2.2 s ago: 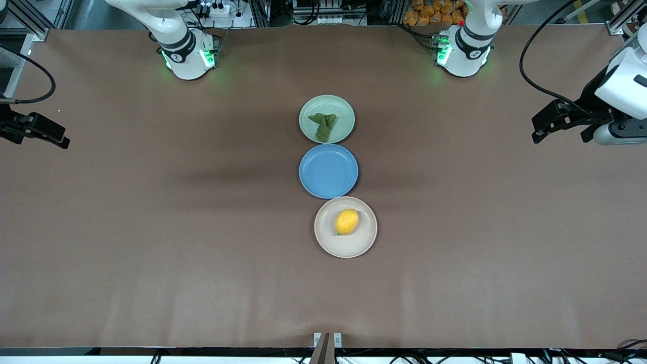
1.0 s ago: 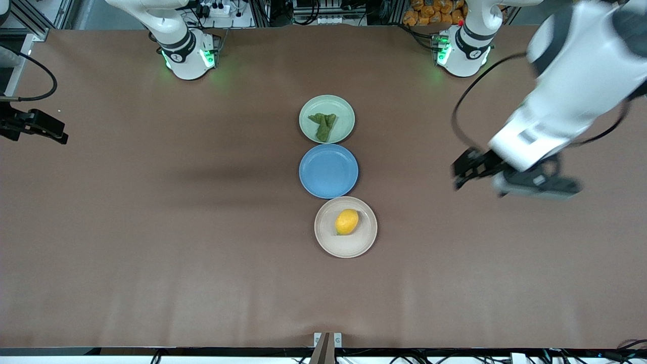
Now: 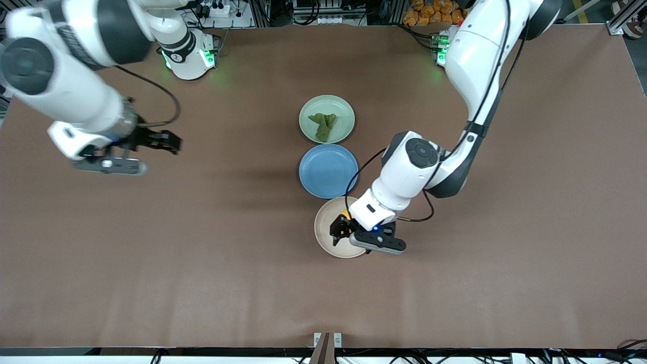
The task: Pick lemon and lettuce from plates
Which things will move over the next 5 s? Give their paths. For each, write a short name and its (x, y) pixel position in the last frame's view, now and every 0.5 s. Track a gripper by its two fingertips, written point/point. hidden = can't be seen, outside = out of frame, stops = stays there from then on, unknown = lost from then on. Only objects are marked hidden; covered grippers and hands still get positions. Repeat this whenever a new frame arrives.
yellow lemon: (347, 221) (347, 221) (347, 221) hidden hidden (350, 223) (368, 226) hidden (489, 207) (508, 209) (500, 223)
green lettuce leaf: (323, 125) (323, 125) (323, 125) (323, 125) (323, 125) (323, 125) (323, 125) (323, 126) (319, 129) (296, 134) (253, 147)
robot's left gripper: (334, 243)/(364, 250) (330, 246)/(358, 252) (331, 247)/(358, 253) (328, 231)/(355, 238) (331, 225)/(357, 232) (339, 226)/(357, 231) (361, 233)/(381, 238) (406, 227)/(431, 229) (475, 212)/(501, 212) (491, 218)/(514, 215) (486, 231)/(507, 228)
robot's right gripper: (137, 147)/(174, 151) (222, 149)/(253, 153) (273, 135)/(301, 139) (295, 122)/(321, 124) (304, 121)/(329, 124) (310, 121)/(334, 124) (313, 122)/(334, 125) (324, 127)/(327, 128) (324, 133)/(325, 133) (304, 129)/(305, 129) (255, 144)/(256, 144)

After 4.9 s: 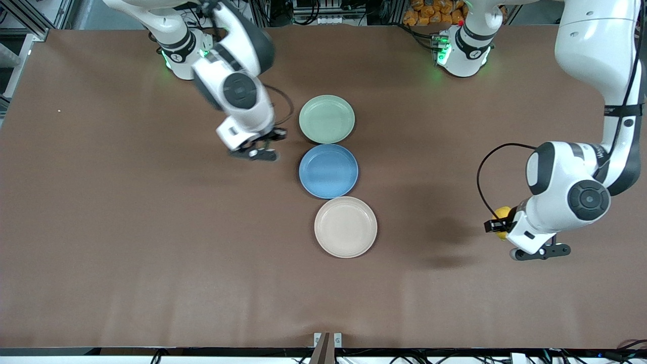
yellow lemon: (503, 221) (483, 234) stops
green lettuce leaf: (263, 143) (203, 167) (147, 182) (140, 198) (151, 206) (158, 204) stops
robot's left gripper: (490, 230)/(511, 227) (470, 241)/(490, 239) (467, 242)/(486, 240) (471, 245)/(496, 243) (489, 258)/(520, 255) (525, 255)/(564, 253) (536, 229)/(577, 225) (553, 190)/(598, 186) (563, 170)/(610, 167) (561, 145)/(608, 142) (550, 132)/(595, 131)
robot's right gripper: (265, 140)/(266, 140) (204, 162)/(205, 162) (148, 172)/(149, 172) (141, 190)/(142, 190) (150, 200)/(151, 200) (133, 202)/(149, 201) (106, 192)/(136, 191) (77, 174)/(111, 173) (51, 162)/(89, 161) (28, 147)/(70, 147) (6, 141)/(53, 140)

